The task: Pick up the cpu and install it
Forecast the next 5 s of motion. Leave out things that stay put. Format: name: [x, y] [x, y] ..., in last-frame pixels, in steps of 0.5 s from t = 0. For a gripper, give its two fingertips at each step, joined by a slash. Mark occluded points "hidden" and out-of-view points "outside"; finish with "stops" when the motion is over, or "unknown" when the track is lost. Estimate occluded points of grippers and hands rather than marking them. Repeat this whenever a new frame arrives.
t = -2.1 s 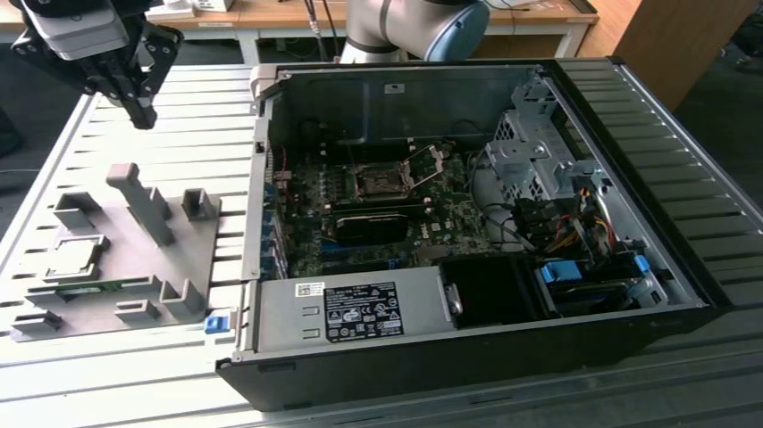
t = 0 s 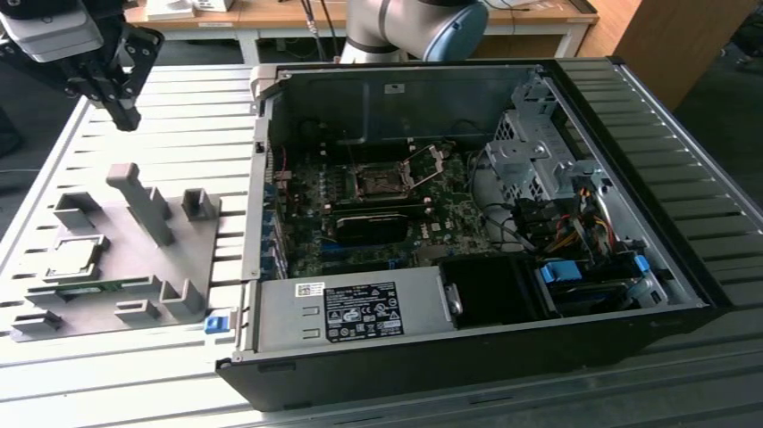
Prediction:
gripper: [137, 144]/[136, 144] [132, 144]/[131, 144] [124, 145]/[123, 145] [118, 147]/[117, 147] [113, 148]/[112, 148] [108, 149]/[108, 149] [104, 149]/[103, 149] [99, 150]/[99, 150] [94, 151]/[94, 151] [90, 151]/[89, 151] [85, 152]/[85, 152]

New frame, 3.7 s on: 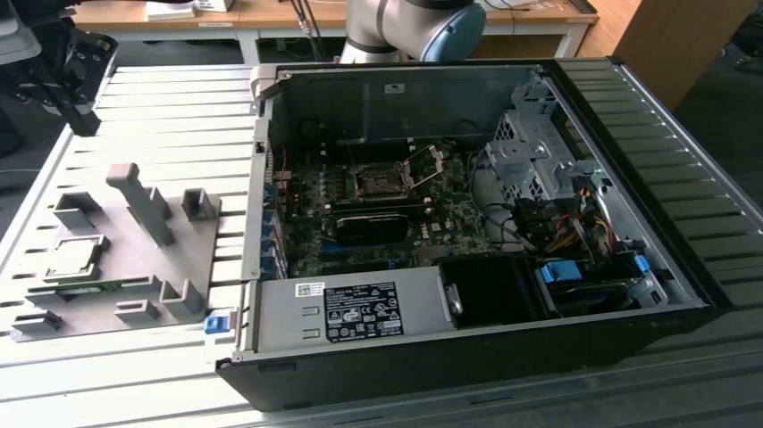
gripper: [97, 150]/[97, 150] [92, 151]/[92, 151] [88, 151]/[87, 151] [84, 152]/[83, 152] [79, 153]/[78, 153] [74, 153]/[73, 153] [68, 155]/[68, 155] [60, 156]/[59, 156] [45, 157]/[45, 157] [26, 160]/[26, 160] [11, 161]/[10, 162]

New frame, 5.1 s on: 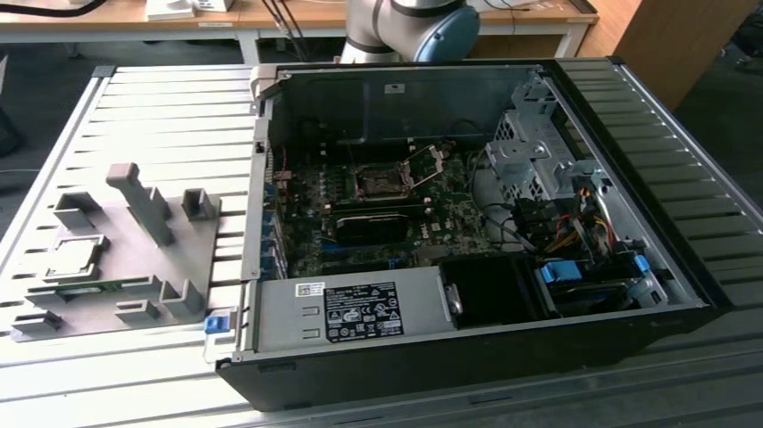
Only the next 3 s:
gripper: [8, 162]/[7, 162] outside outside outside outside outside outside

